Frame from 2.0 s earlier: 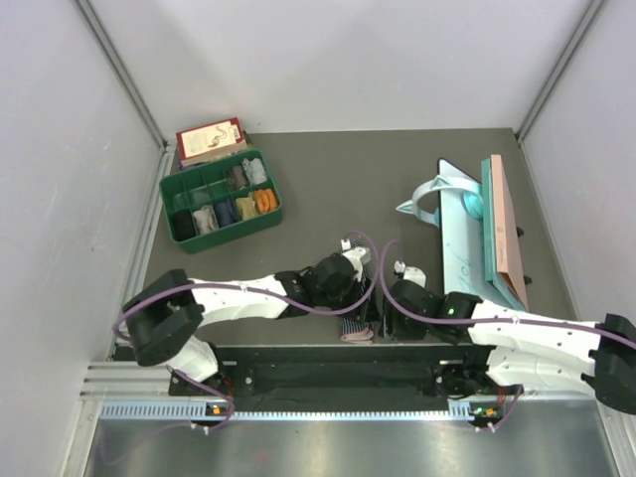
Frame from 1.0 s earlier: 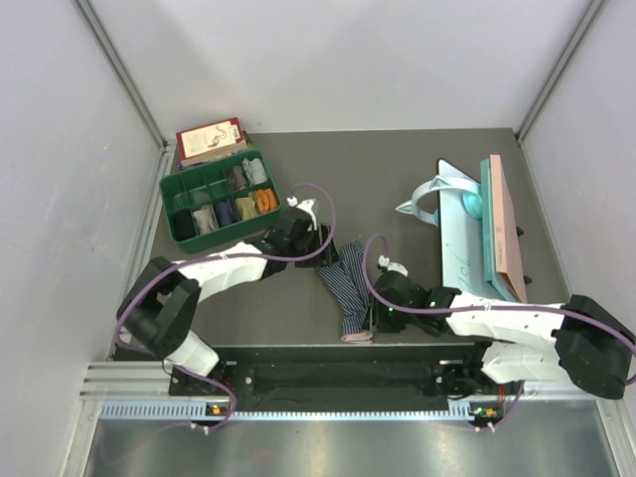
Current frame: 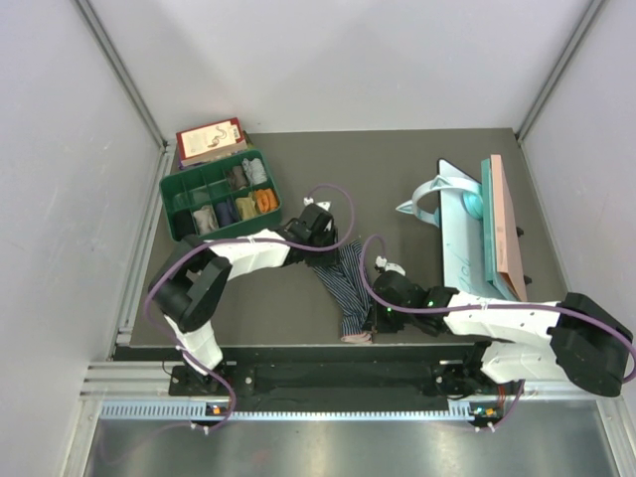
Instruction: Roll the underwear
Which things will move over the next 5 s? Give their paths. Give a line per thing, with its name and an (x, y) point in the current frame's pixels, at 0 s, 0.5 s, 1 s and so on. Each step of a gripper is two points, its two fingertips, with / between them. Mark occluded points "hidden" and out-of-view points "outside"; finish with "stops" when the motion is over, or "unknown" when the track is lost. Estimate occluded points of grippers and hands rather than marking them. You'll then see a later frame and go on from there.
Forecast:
navy striped underwear: (347, 282) (347, 282) (348, 282) (352, 286) (356, 290) (356, 291) (356, 292) (356, 292) (356, 291) (357, 287) (357, 284)
left gripper: (326, 266)/(336, 264) (327, 266)/(334, 264) (328, 262)/(334, 261) (344, 259)/(350, 258) (357, 256)/(364, 255) (361, 251)/(373, 247) (361, 249)/(376, 242) (347, 259)/(359, 251) (334, 268)/(344, 258) (336, 259)/(347, 251) (336, 254)/(347, 247)

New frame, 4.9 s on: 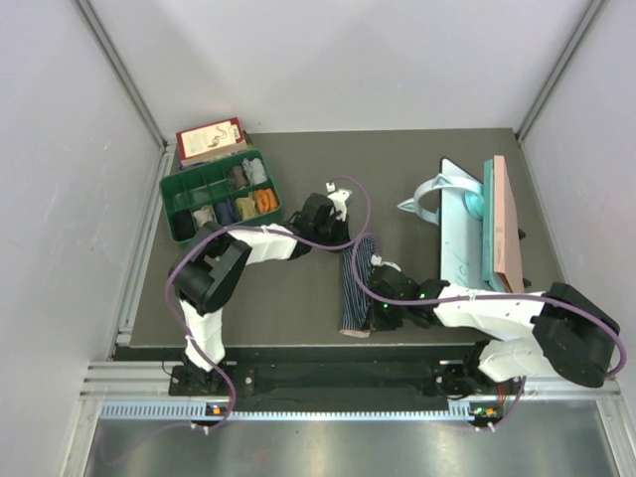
navy striped underwear: (358, 284) (355, 284) (353, 284) (353, 284) (351, 284) (347, 282) (344, 281) (343, 281) (343, 282) (342, 286) (340, 291)
left gripper: (338, 250)/(349, 244) (324, 278)/(336, 269) (317, 307)/(330, 298) (323, 322)/(335, 314) (324, 323)/(334, 317) (319, 319)/(326, 315) (313, 320)/(319, 317) (308, 320)/(314, 316) (305, 319)/(311, 314) (301, 315)/(314, 303) (294, 313)/(311, 298)
right gripper: (363, 329)/(367, 321) (357, 326)/(361, 319) (352, 325)/(355, 318) (351, 325)/(355, 318) (349, 324)/(351, 317) (344, 321)/(342, 313) (337, 333)/(332, 323) (325, 344)/(320, 333) (316, 346)/(312, 336) (321, 343)/(316, 333) (325, 336)/(319, 326)

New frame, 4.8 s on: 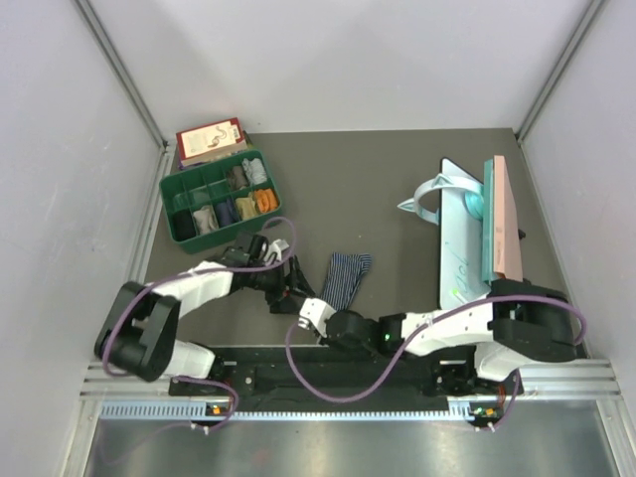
left gripper: (298, 313)/(316, 297) (286, 312)/(303, 299) (295, 319)/(307, 310) (306, 321)/(316, 313) (311, 316)/(319, 309) (316, 312)/(324, 305) (316, 314)/(327, 304) (315, 317)/(329, 305) (315, 317)/(326, 307) (317, 311)/(324, 305) (317, 308)/(323, 304)
right gripper: (324, 341)/(319, 331) (326, 329)/(318, 318) (327, 328)/(320, 314) (327, 327)/(321, 312) (327, 322)/(322, 309) (337, 321)/(338, 310) (335, 318)/(338, 310) (336, 316)/(339, 310) (337, 315)/(340, 309) (337, 319)/(337, 312) (335, 332)/(330, 323)

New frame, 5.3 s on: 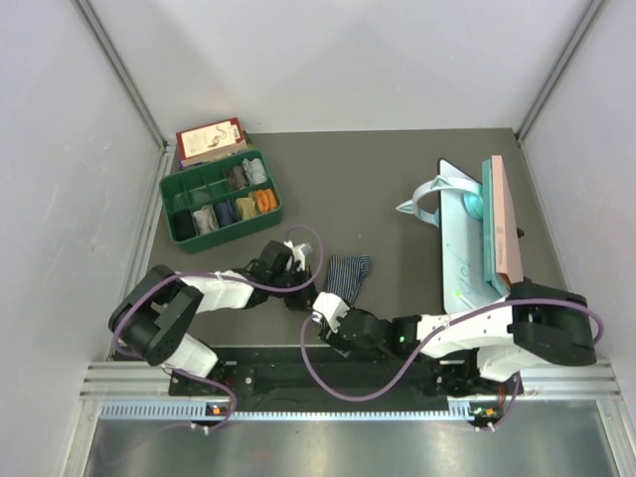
green-capped marker: (474, 309) (474, 309) (474, 309) (474, 309) (474, 309) (474, 309) (474, 309) (480, 311) (487, 313) stops
left gripper: (312, 309)/(318, 305) (309, 309)/(316, 305) (300, 309)/(317, 296) (293, 314)/(310, 303) (304, 318)/(324, 304) (312, 317)/(328, 305) (319, 308)/(329, 299) (327, 299)/(334, 293) (329, 299)/(336, 292) (328, 302)/(338, 294) (325, 303)/(337, 293)
right gripper: (329, 342)/(323, 332) (327, 337)/(322, 328) (331, 333)/(325, 324) (331, 325)/(333, 317) (333, 316)/(336, 310) (335, 309)/(338, 302) (334, 302)/(341, 291) (345, 308)/(352, 292) (348, 303)/(354, 292) (351, 298)/(356, 291) (351, 296)/(354, 291)

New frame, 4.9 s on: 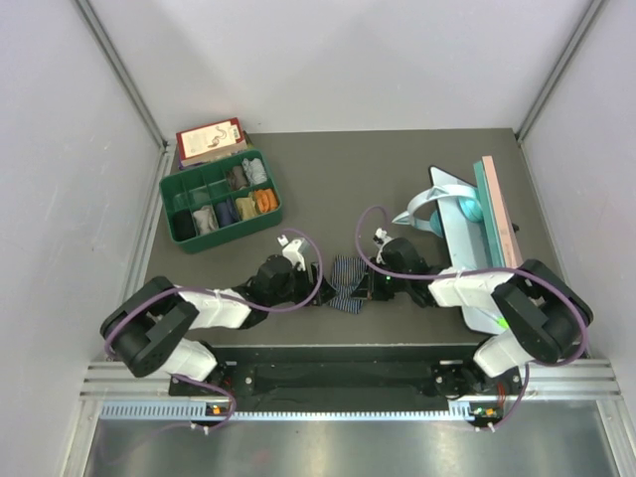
navy striped underwear: (348, 284) (344, 286) (334, 299) (331, 308) (331, 307) (330, 307) (327, 309) (326, 309) (327, 307) (331, 304) (336, 301)
left gripper: (325, 303)/(337, 293) (326, 301)/(334, 294) (315, 312)/(321, 306) (304, 319)/(311, 314) (302, 319)/(309, 314) (300, 319)/(308, 313) (295, 318)/(308, 309) (297, 317)/(313, 305) (302, 317)/(318, 305) (310, 311)/(322, 303) (319, 302)/(327, 296)
right gripper: (351, 296)/(355, 291) (349, 298)/(352, 292) (347, 318)/(345, 307) (331, 345)/(323, 333) (317, 348)/(312, 337) (319, 342)/(315, 333) (324, 330)/(324, 321) (327, 320)/(330, 313) (329, 314)/(333, 308) (333, 306)/(338, 299) (337, 295)/(345, 287)

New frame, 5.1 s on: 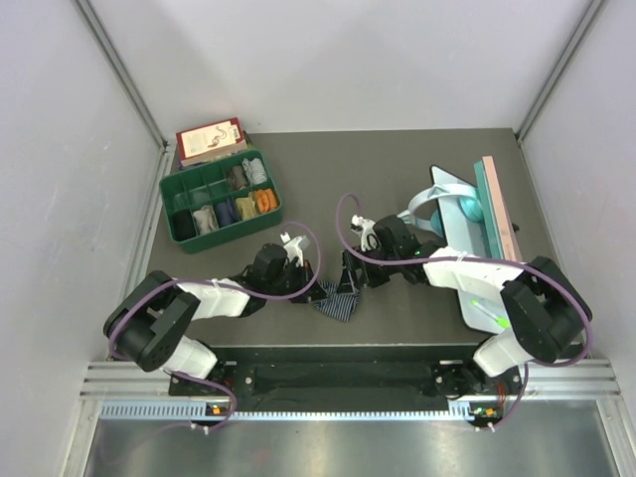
navy striped underwear: (337, 300) (337, 300) (337, 300) (335, 298) (334, 292) (323, 253) (311, 240) (310, 241) (311, 235) (283, 168) (250, 172)
left gripper: (321, 300)/(328, 295) (321, 300)/(328, 295) (321, 299)/(328, 294) (317, 295)/(326, 288) (307, 283)/(321, 273) (294, 269)/(309, 249) (292, 270)/(308, 250) (294, 264)/(309, 244) (301, 245)/(310, 237) (273, 174)/(281, 166) (240, 175)/(247, 168)
right gripper: (338, 293)/(347, 284) (338, 293)/(349, 290) (332, 303)/(348, 300) (334, 303)/(347, 301) (338, 293)/(344, 287) (329, 255)/(333, 251) (318, 244)/(321, 240) (316, 244)/(319, 239) (319, 240)/(323, 235) (333, 173)/(355, 179) (342, 155)/(365, 163)

